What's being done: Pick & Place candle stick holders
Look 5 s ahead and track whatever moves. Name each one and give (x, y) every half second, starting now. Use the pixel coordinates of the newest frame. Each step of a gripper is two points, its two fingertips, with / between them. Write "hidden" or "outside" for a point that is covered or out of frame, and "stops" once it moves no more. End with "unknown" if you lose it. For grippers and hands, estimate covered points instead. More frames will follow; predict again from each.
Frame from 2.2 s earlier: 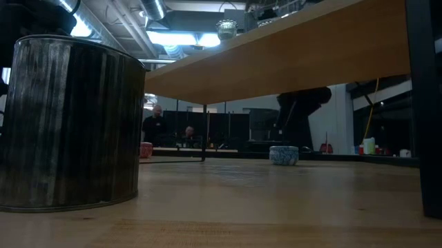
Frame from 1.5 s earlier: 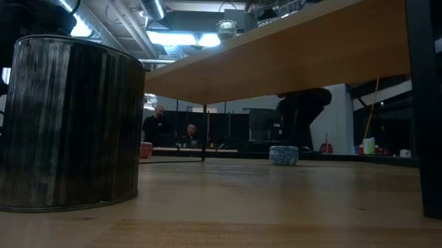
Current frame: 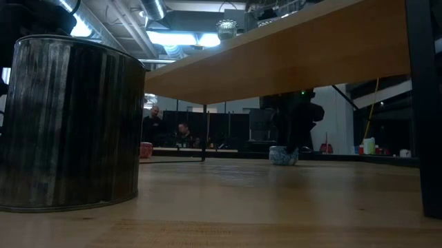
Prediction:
blue and white patterned candle holder: (284, 156) (284, 156) (287, 146) (281, 121) hidden hidden hidden hidden hidden hidden hidden
right gripper: (289, 154)/(282, 149) (289, 154)/(283, 150) (292, 143)/(287, 141) (285, 118)/(280, 116) (275, 95)/(271, 93) (266, 72)/(262, 70) (257, 67)/(253, 65) (248, 62)/(244, 60) (241, 63)/(237, 61) (237, 68)/(233, 66) (236, 70)/(232, 68)

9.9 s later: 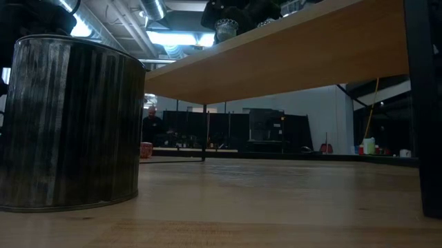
right gripper: (233, 70)/(229, 68) (236, 70)/(228, 67) (239, 66)/(230, 63) (242, 62)/(232, 59) (245, 58)/(236, 54) (256, 52)/(247, 49) (278, 49)/(269, 45) (305, 51)/(295, 48) (331, 55)/(322, 52) (330, 75)/(324, 71) (329, 94)/(325, 90)

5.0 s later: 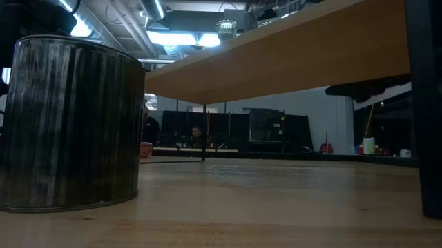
right gripper: (329, 94)/(325, 90) (333, 96)/(329, 91) (340, 94)/(336, 89) (346, 93)/(342, 88) (351, 90)/(346, 86) stops

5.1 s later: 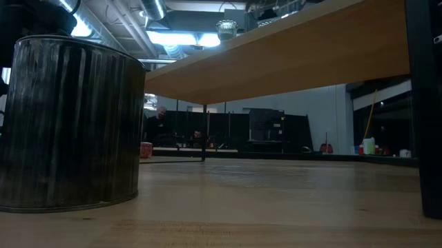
left gripper: (104, 63)/(110, 63) (104, 63)/(110, 63) (104, 59)/(111, 60) (107, 41)/(111, 43) (105, 26)/(108, 29) (102, 16)/(106, 18) (103, 27)/(110, 27) (116, 12)/(122, 12) (126, 5)/(132, 5) outside outside

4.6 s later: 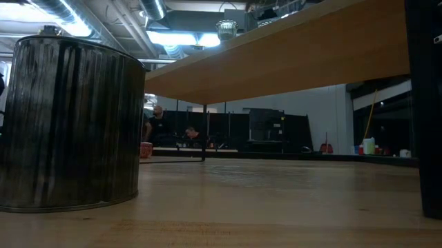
left gripper: outside outside outside outside (126, 8)/(131, 8) (129, 20)/(135, 20) (133, 32)/(138, 32) (92, 34)/(146, 39) (24, 31)/(159, 42) (12, 37)/(155, 53) (6, 39)/(145, 64)

